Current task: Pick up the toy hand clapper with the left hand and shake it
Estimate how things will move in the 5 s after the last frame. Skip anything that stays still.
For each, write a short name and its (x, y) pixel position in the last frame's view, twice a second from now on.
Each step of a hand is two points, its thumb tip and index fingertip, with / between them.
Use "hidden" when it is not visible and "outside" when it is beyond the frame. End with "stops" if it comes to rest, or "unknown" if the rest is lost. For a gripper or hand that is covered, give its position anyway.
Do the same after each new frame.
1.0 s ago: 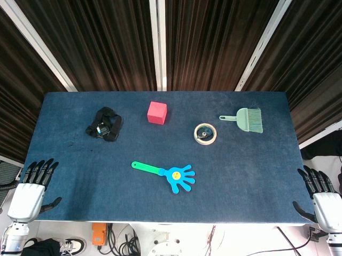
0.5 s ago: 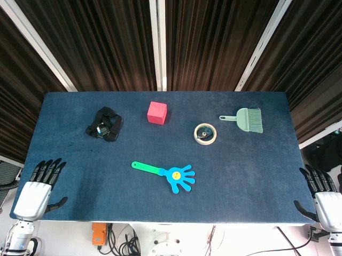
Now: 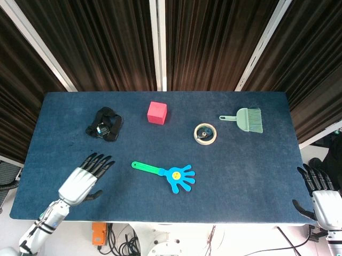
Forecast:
toy hand clapper: (167, 175) (167, 175) (167, 175) (167, 175) (167, 175) (163, 175) (158, 169) (155, 165) (159, 169) (165, 169) (152, 153)
left robot hand: (102, 191)/(114, 162) (134, 181)/(149, 155) (148, 184)/(161, 162) (154, 179)/(163, 163) (154, 176)/(162, 164) (150, 174)/(156, 165) (145, 171)/(148, 166) (138, 172)/(142, 167) (143, 174)/(145, 168) (151, 174)/(151, 169) (144, 164)/(144, 163)
right robot hand: (293, 200)/(298, 167) (299, 198)/(305, 166) (306, 197)/(309, 164) stops

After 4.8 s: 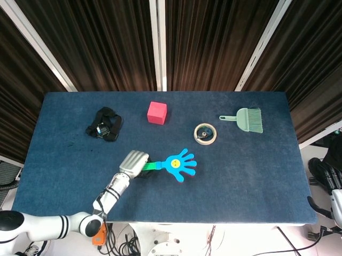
toy hand clapper: (166, 165) (132, 134) (111, 111) (129, 130) (138, 135) (136, 145) (135, 150) (110, 118) (120, 124) (135, 155) (143, 161)
left robot hand: (151, 171)/(150, 168) (133, 154)/(134, 155) (120, 145)/(123, 146) (125, 153)/(127, 152) (126, 154)/(127, 154) (121, 157)/(122, 155) (118, 159)/(118, 156) (112, 145)/(114, 146) (117, 149)/(118, 151) (119, 163)/(119, 162) (125, 165)/(126, 162)

